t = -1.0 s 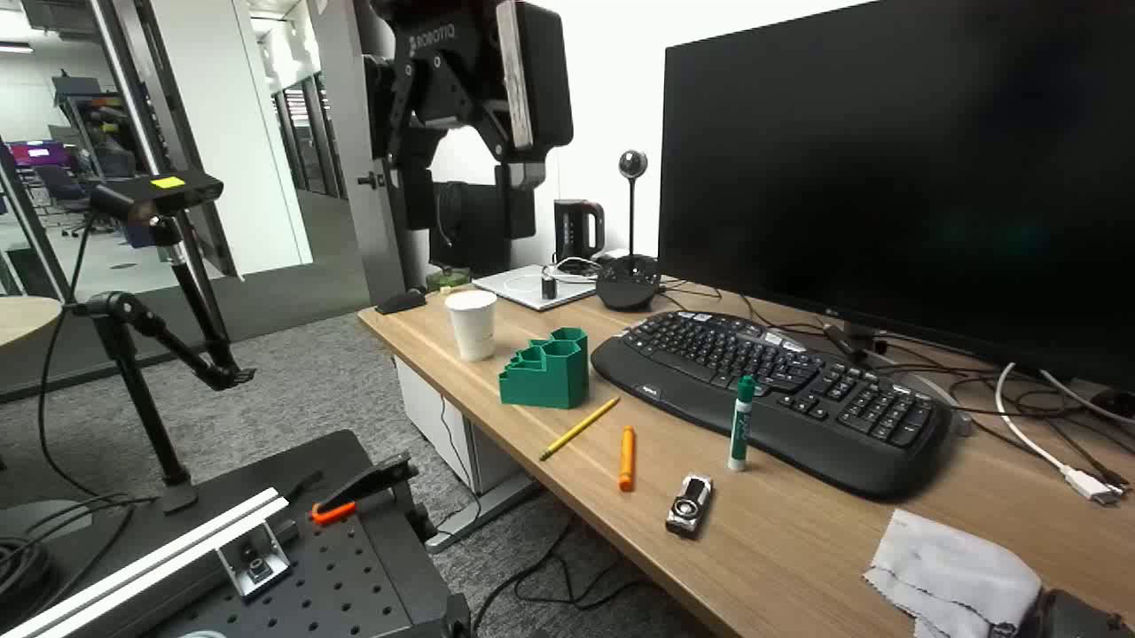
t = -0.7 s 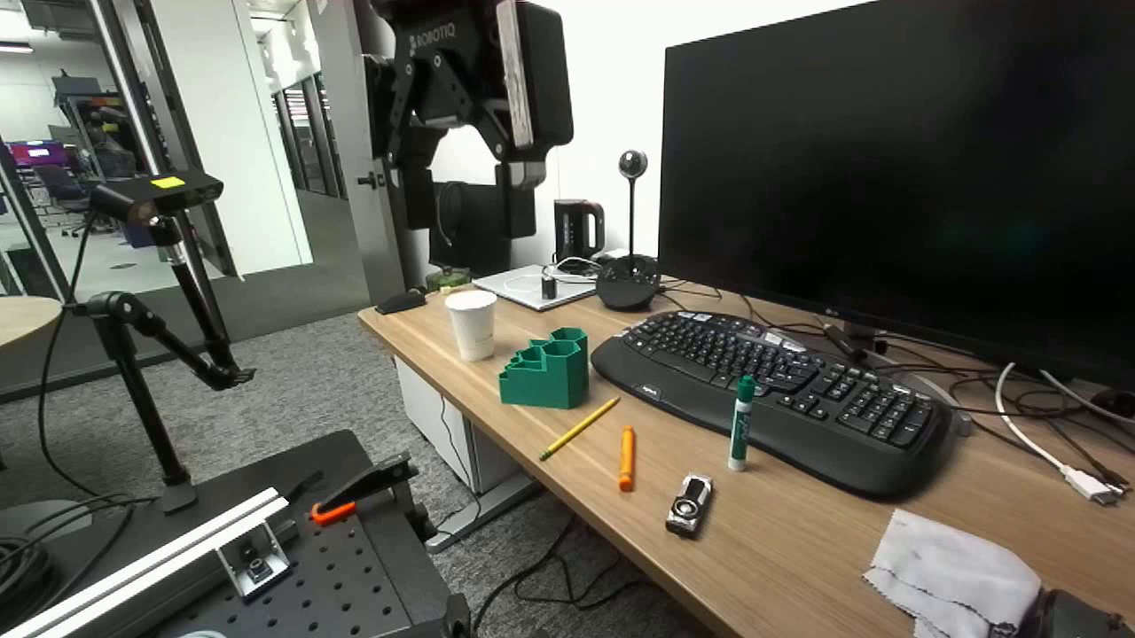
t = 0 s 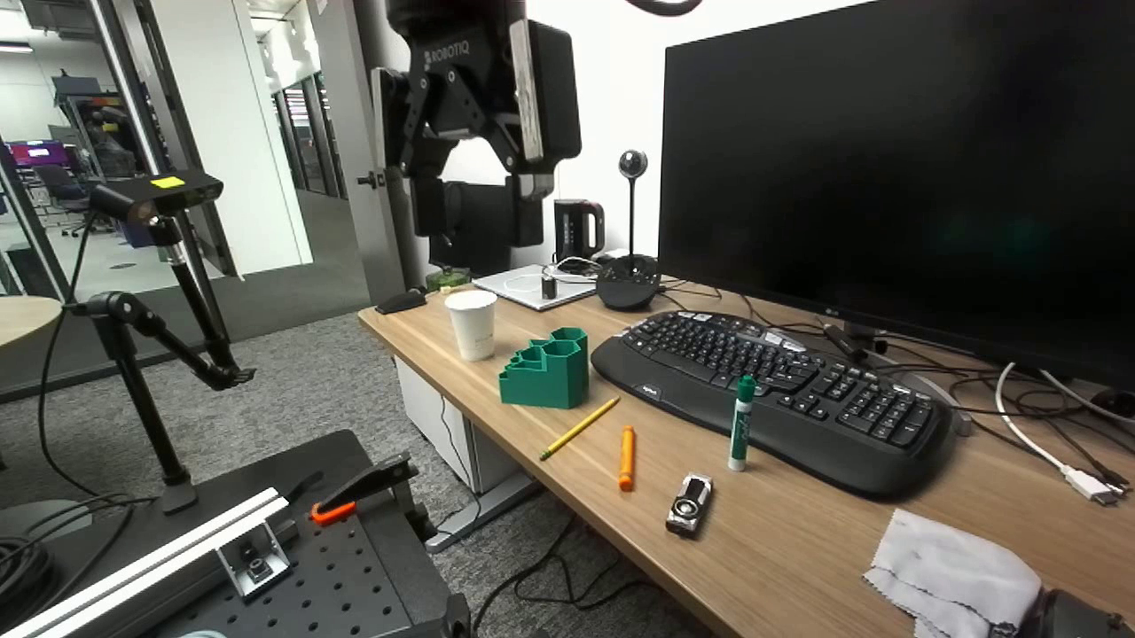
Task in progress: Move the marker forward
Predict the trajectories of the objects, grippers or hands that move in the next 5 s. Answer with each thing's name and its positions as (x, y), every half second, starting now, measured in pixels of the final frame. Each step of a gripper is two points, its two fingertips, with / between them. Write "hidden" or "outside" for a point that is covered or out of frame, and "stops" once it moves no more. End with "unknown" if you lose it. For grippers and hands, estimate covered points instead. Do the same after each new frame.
green and white marker: (741, 424) (741, 424) (741, 424) (741, 424) (741, 424) (741, 424) (740, 422) (731, 439) (767, 522) (793, 568) (791, 571)
gripper: (525, 245)/(436, 237) (676, 270)/(581, 259) (766, 335)/(680, 311) (774, 366)/(707, 339) (767, 398)/(707, 369) (751, 415)/(715, 394) (738, 411)/(727, 405) (726, 413)/(714, 406) (770, 533)/(755, 517) (782, 563)/(768, 543) (763, 599)/(724, 529)

